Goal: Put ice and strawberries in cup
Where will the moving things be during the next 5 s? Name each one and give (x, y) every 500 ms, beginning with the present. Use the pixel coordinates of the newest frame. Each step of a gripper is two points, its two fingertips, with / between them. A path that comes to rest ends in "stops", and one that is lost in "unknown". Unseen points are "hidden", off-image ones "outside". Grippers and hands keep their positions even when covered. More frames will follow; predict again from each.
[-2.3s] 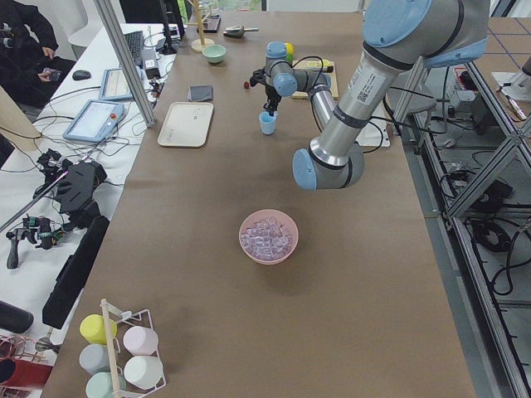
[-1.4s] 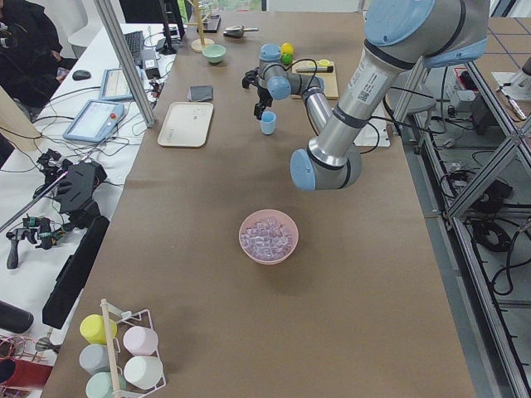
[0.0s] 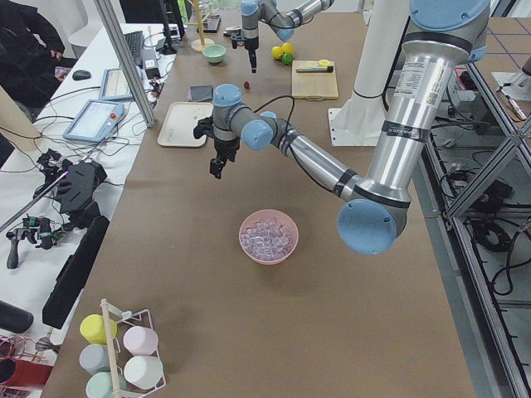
red strawberry: (246, 85) (246, 85) (246, 85) (246, 85) (250, 88) (254, 94) (261, 101) (276, 115) hidden hidden hidden
robot's left gripper: (218, 178)/(231, 163) (218, 182)/(231, 166) (218, 183)/(231, 167) (220, 184)/(232, 168) (220, 184)/(233, 168) (215, 190)/(228, 173) (199, 213)/(216, 195) (198, 219)/(215, 200) (201, 222)/(217, 203) stops
robot's right gripper: (254, 74)/(253, 65) (250, 88)/(249, 79) (247, 90)/(246, 82) (247, 90)/(246, 83) (246, 88)/(246, 85) (243, 88)/(243, 85) (262, 107)/(262, 103) (277, 120)/(277, 117) (273, 117)/(273, 114) (268, 118)/(268, 114) (265, 114)/(266, 104)

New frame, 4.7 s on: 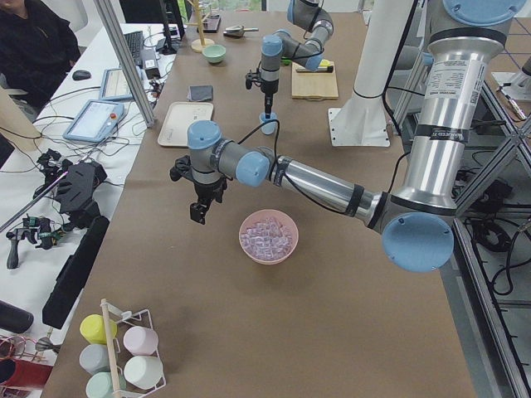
robot's left gripper: (202, 222)/(218, 203) (199, 227)/(214, 207) (185, 250)/(200, 225) (191, 281)/(207, 252) (213, 302)/(226, 270) (212, 299)/(224, 267) (213, 302)/(225, 270) (216, 303)/(229, 271) (221, 307)/(233, 274) stops
robot's right gripper: (268, 119)/(268, 113) (260, 105)/(261, 95) (243, 51)/(241, 42) (251, 9)/(247, 2) outside outside outside outside stops

